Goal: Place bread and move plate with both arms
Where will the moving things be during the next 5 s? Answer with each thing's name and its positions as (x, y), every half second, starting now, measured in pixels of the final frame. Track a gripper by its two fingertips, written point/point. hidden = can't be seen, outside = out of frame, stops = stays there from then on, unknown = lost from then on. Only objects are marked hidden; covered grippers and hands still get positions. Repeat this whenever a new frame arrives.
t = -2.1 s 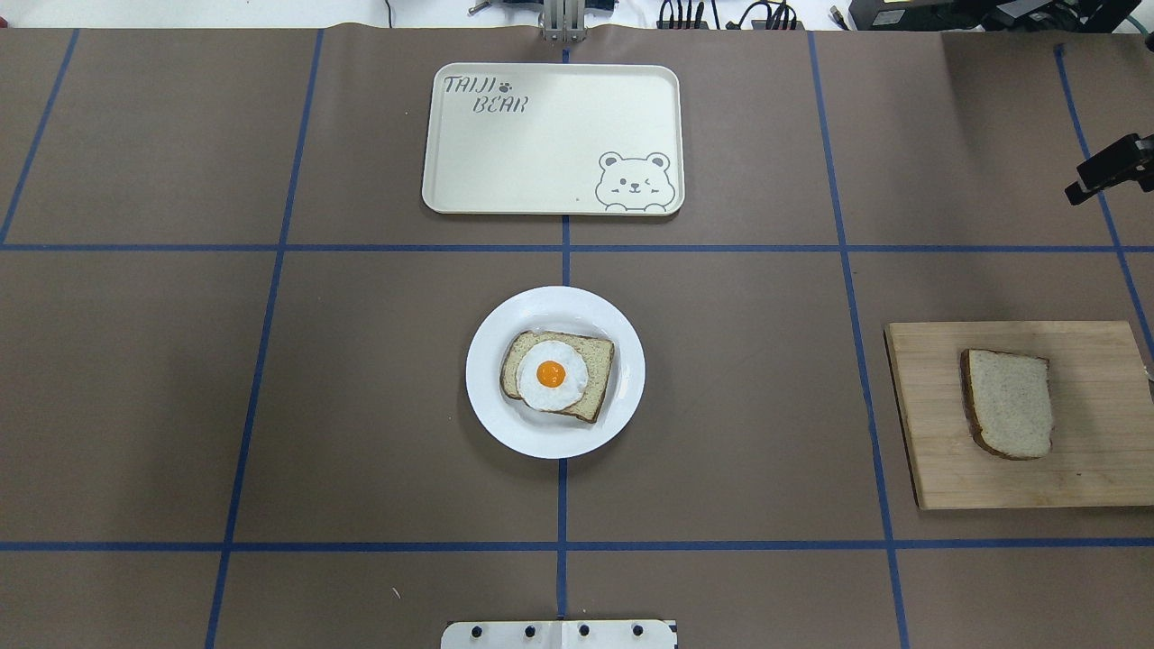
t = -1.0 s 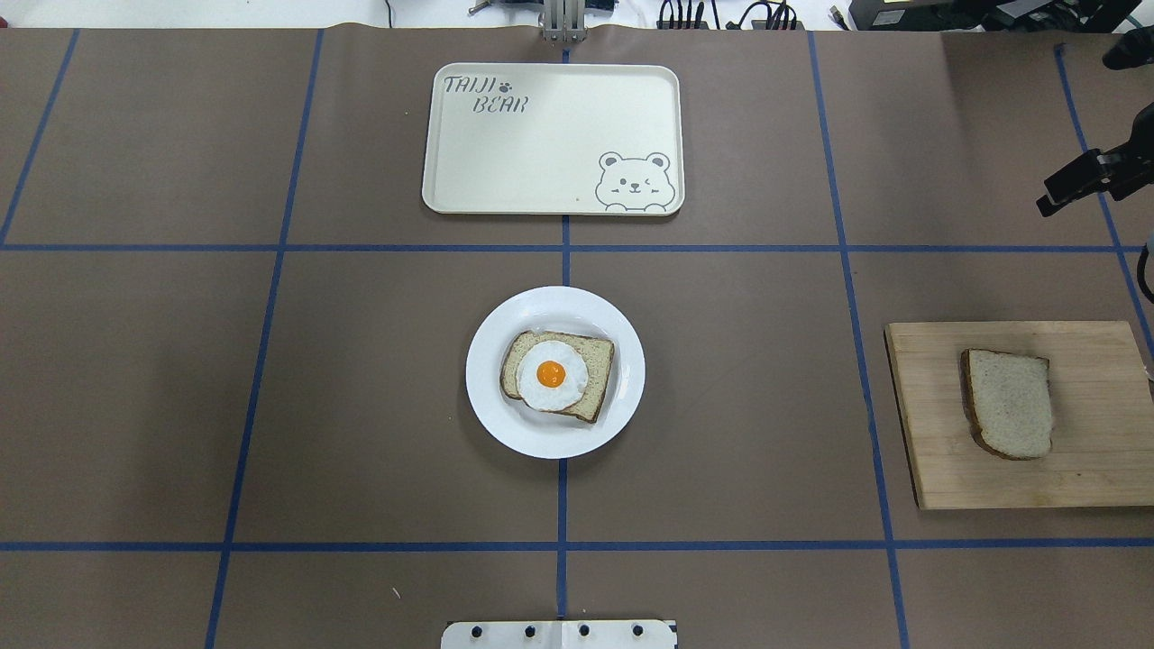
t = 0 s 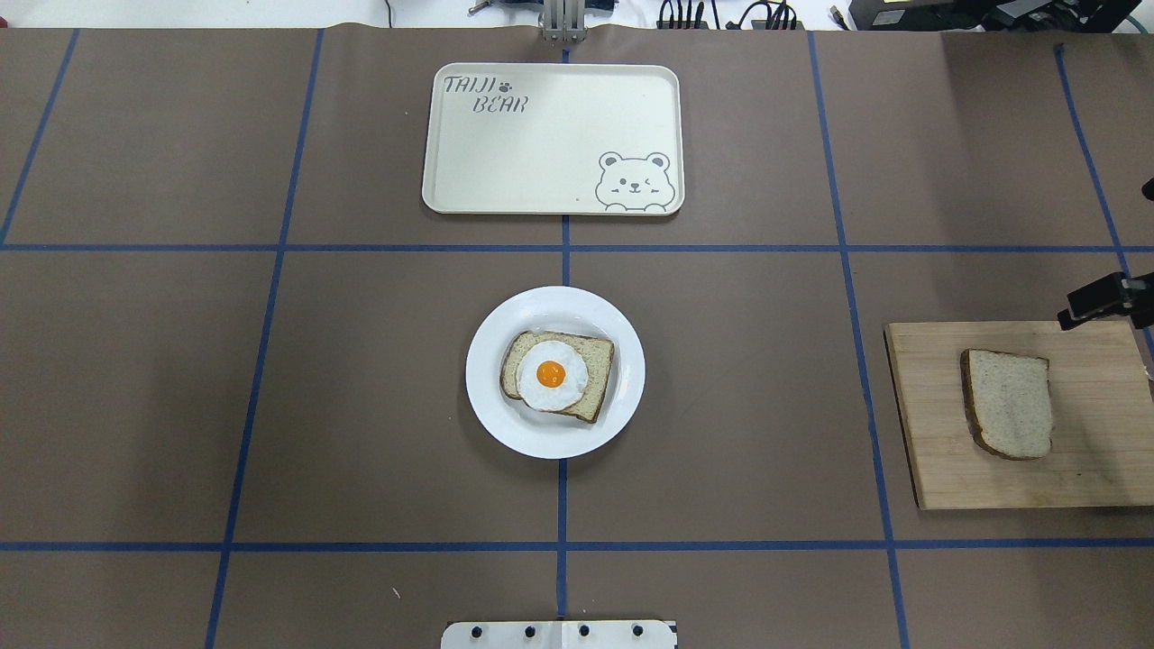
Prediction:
plain bread slice: (1008, 404) (1008, 404) (1008, 404) (1010, 404) (1011, 404) (990, 406) stops
robot's right gripper: (1068, 319)/(1137, 317) (1020, 358)/(1083, 358) (1018, 379)/(1080, 379) (1023, 388)/(1081, 388) (1020, 391)/(1063, 393) (1019, 394)/(1033, 395) (1013, 375)/(1013, 375) (1015, 367)/(1027, 369) (1012, 365)/(1058, 372) (1005, 373)/(1046, 378) (998, 381)/(1036, 385)

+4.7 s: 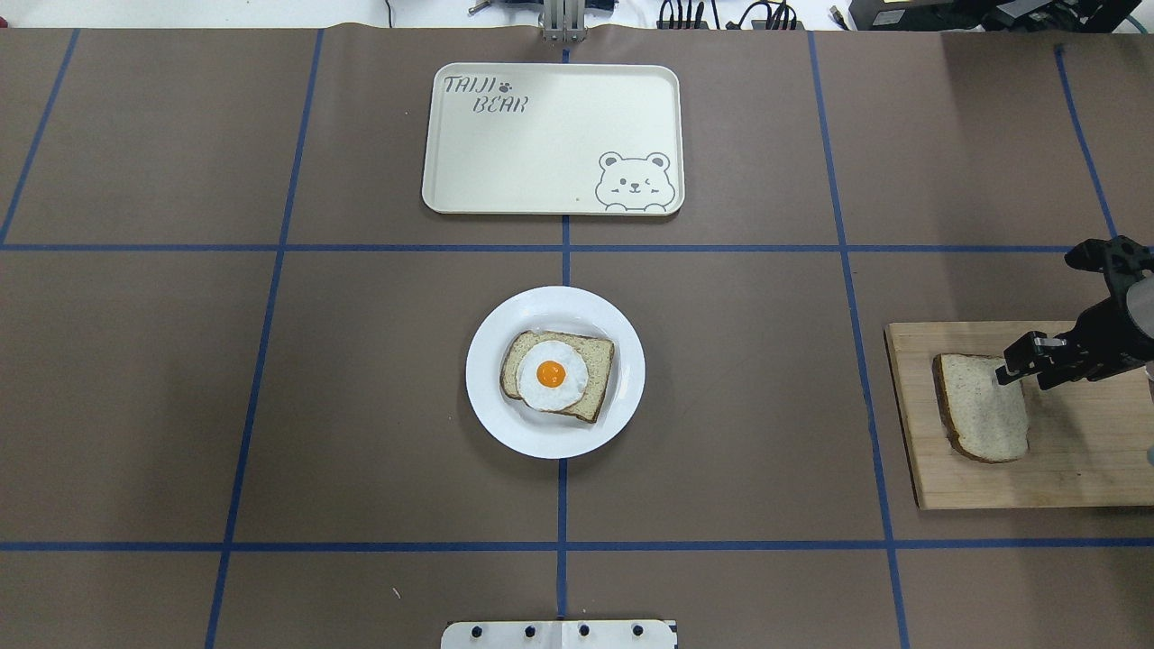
plain bread slice: (983, 407) (984, 407) (985, 407) (984, 407) (969, 406) (945, 392) (874, 346) (764, 306) (638, 340) (569, 362) (559, 371)
robot's right gripper: (1001, 377)/(1040, 381) (1000, 383)/(1034, 387) (1004, 386)/(1033, 389) (1009, 385)/(1017, 386) (1002, 382)/(1006, 383) (982, 364)/(984, 365) (918, 315)/(920, 315) (793, 268)/(795, 269) (654, 299)/(656, 300) (592, 339)/(594, 339) (590, 346)/(592, 346)

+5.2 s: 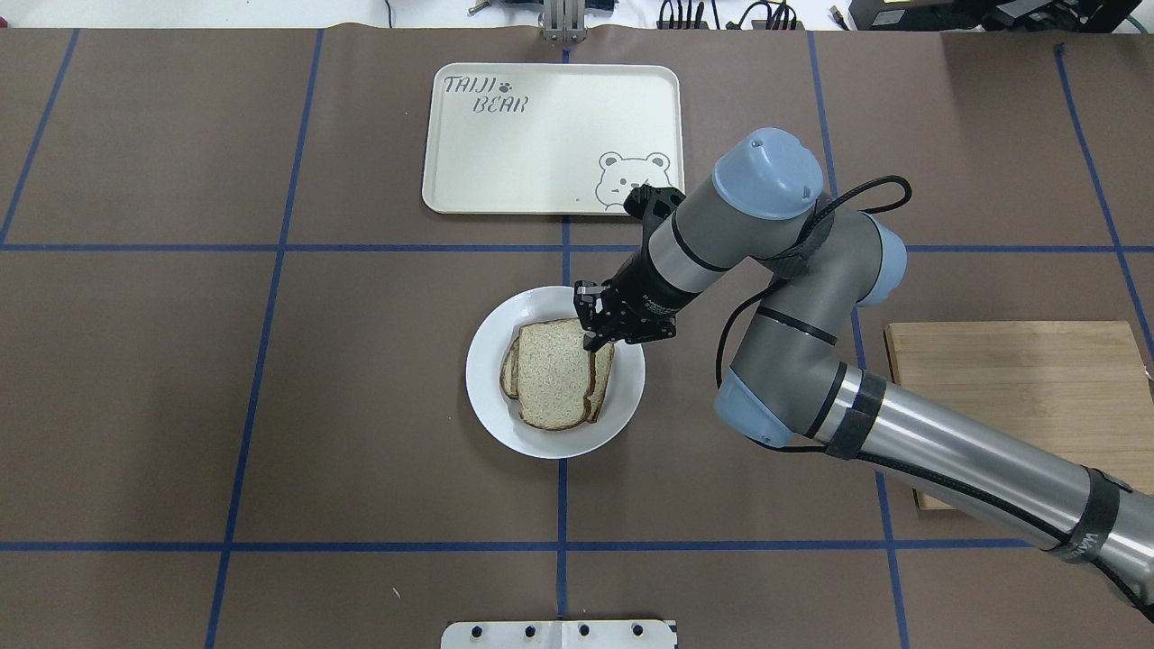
robot's left gripper: outside outside outside outside (146, 251)/(208, 235) (361, 330)/(422, 307) (422, 350)/(471, 321) (440, 339)/(482, 311) (454, 365)/(491, 343) (468, 384)/(497, 368) (477, 393)/(501, 380)
robot's right gripper: (590, 343)/(592, 343) (591, 337)/(593, 338) (586, 340)/(599, 345) (607, 329)/(660, 348) (704, 275)/(762, 299) (836, 250)/(893, 262) (920, 255)/(977, 259) (949, 244)/(1006, 248) stops

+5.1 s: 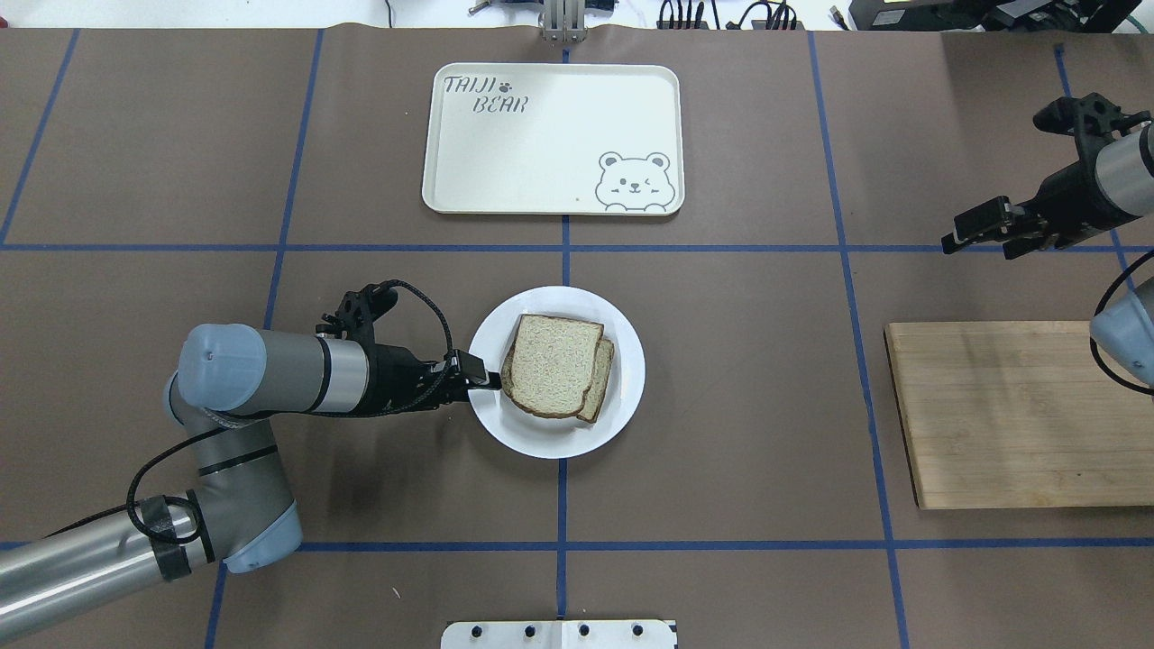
plain bread slice: (554, 366) (554, 366) (558, 365) (569, 364) (576, 350) (577, 320) (570, 248) (562, 169) (541, 126) stops
white round plate: (555, 371) (555, 371) (560, 371) (568, 371) (573, 357) (575, 329) (572, 259) (562, 180) (539, 138) (544, 129) (545, 129)
bread slice with fried egg: (557, 375) (557, 375) (562, 374) (569, 373) (573, 361) (575, 332) (572, 261) (565, 182) (545, 138) stops
robot's left gripper: (478, 393)/(501, 381) (486, 395)/(501, 387) (492, 392)/(499, 389) (499, 390)/(503, 388) (505, 386)/(507, 385) (508, 359)/(510, 358) (512, 288)/(513, 286) (522, 219)/(524, 216) (514, 184)/(515, 181) (522, 175)/(523, 172) (523, 174)/(524, 170)
robot's right gripper: (946, 247)/(1003, 252) (944, 249)/(1001, 253) (944, 249)/(1001, 254) (944, 249)/(1001, 254) (945, 247)/(1003, 252) (951, 243)/(1008, 248) (959, 243)/(1016, 249) (971, 247)/(1029, 254) stops

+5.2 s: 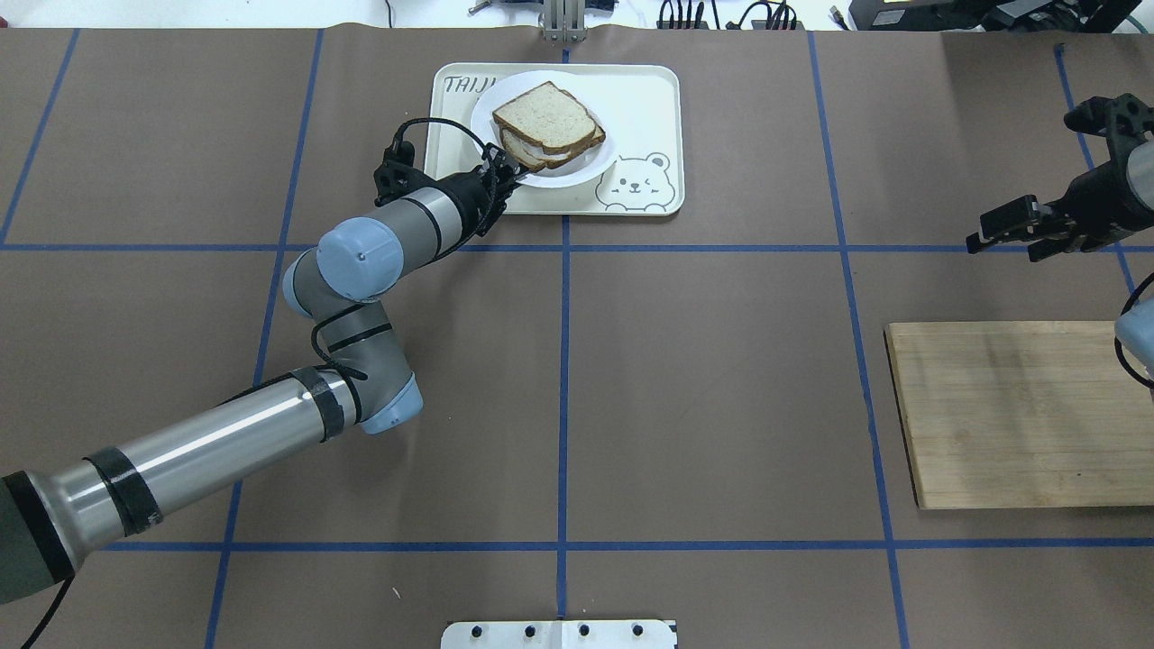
robot's left gripper: (522, 181)/(527, 164) (511, 191)/(524, 147) (446, 222)/(463, 176) (312, 194)/(350, 165) (119, 155)/(179, 159) outside/(4, 157) outside outside outside outside outside
robot's right gripper: (970, 247)/(1028, 254) (973, 243)/(1031, 250) (988, 230)/(1047, 238) (1007, 206)/(1069, 214) (1032, 196)/(1099, 203) (1040, 214)/(1109, 216) (1082, 222)/(1152, 221) (1132, 220)/outside (1149, 231)/outside stops

